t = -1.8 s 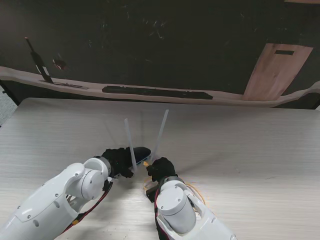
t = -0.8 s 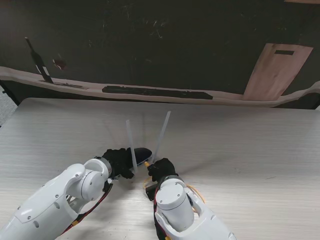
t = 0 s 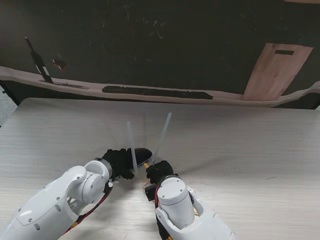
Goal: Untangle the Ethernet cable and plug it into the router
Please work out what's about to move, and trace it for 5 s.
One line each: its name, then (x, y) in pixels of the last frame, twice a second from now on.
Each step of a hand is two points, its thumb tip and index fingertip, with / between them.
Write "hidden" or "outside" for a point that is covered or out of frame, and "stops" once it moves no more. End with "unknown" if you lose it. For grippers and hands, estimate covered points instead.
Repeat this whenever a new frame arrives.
left hand: (134, 176)/(130, 149) (134, 176)/(130, 149) (134, 176)/(130, 149) (134, 176)/(130, 149) (134, 176)/(130, 149) (135, 176)/(130, 149) (137, 177)/(132, 150) (138, 176)/(132, 150) (138, 175)/(131, 149) stops
right hand: (147, 170)/(151, 166) (148, 169)/(152, 166) (148, 169)/(152, 166) (147, 167)/(151, 164) (145, 166)/(150, 163) (145, 165)/(150, 161) (144, 160)/(154, 159) (146, 157)/(160, 155) (151, 153)/(163, 148) (156, 156)/(161, 147) (153, 160)/(156, 150)

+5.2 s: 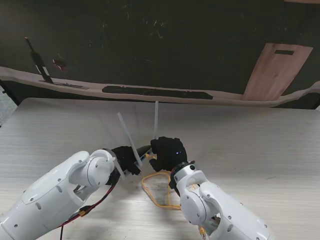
black router with white antennas: (134, 159) (134, 158) (134, 158) (134, 158) (134, 158) (133, 158) (132, 157) (126, 155) (113, 152) stops
yellow Ethernet cable: (167, 190) (167, 190) (167, 190) (167, 190) (167, 190) (166, 190) (165, 188) (162, 186) (154, 181) stops
left hand: (139, 172)/(131, 148) (139, 172)/(131, 148) (139, 173)/(131, 148) (139, 173)/(131, 148) (139, 173)/(130, 148) (139, 173)/(130, 148) (139, 170)/(128, 146) (133, 167)/(122, 144) (120, 161)/(113, 137) (121, 162)/(111, 136) (125, 162)/(111, 137)
right hand: (150, 161)/(154, 151) (150, 161)/(151, 151) (149, 160)/(150, 149) (147, 160)/(149, 149) (146, 161)/(148, 149) (145, 161)/(147, 148) (143, 160)/(147, 146) (146, 160)/(154, 142) (162, 161)/(169, 141) (171, 163)/(178, 144) (174, 161)/(181, 143)

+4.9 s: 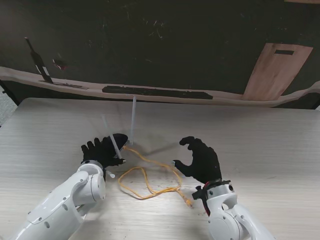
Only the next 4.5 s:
left hand: (125, 161)/(110, 136) (125, 164)/(111, 140) (122, 164)/(104, 142) (122, 164)/(103, 136) (122, 171)/(107, 140) (121, 180)/(111, 143) (117, 195)/(121, 161) (126, 200)/(136, 163) (139, 200)/(146, 160) (134, 199)/(141, 158)
right hand: (174, 161)/(180, 143) (175, 160)/(183, 143) (176, 160)/(183, 143) (178, 163)/(185, 145) (175, 171)/(180, 150) (175, 187)/(176, 160) (182, 194)/(179, 164) (184, 203)/(179, 167) (185, 203)/(180, 162) (187, 203)/(182, 161)

